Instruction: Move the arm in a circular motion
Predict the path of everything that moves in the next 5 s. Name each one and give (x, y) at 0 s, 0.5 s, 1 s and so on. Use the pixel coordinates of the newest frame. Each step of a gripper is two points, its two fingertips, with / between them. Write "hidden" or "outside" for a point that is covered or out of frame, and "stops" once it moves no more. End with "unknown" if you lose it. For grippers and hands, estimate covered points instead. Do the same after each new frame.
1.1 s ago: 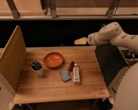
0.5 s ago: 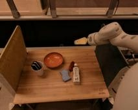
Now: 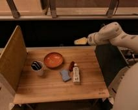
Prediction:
robot's right gripper: (87, 43)/(75, 44) (87, 43)/(75, 44) (88, 42)/(75, 44) (81, 33)/(69, 39) (65, 36)/(54, 43) (58, 41)/(47, 51) (76, 48)/(64, 57) (97, 40)/(83, 46) (78, 31)/(65, 38) (54, 45)/(42, 55) (61, 51)/(49, 61)

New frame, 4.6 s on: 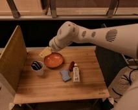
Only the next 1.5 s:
robot's right gripper: (53, 47)/(41, 58) (66, 51)/(54, 60) (88, 45)/(75, 51) (72, 36)/(61, 43)

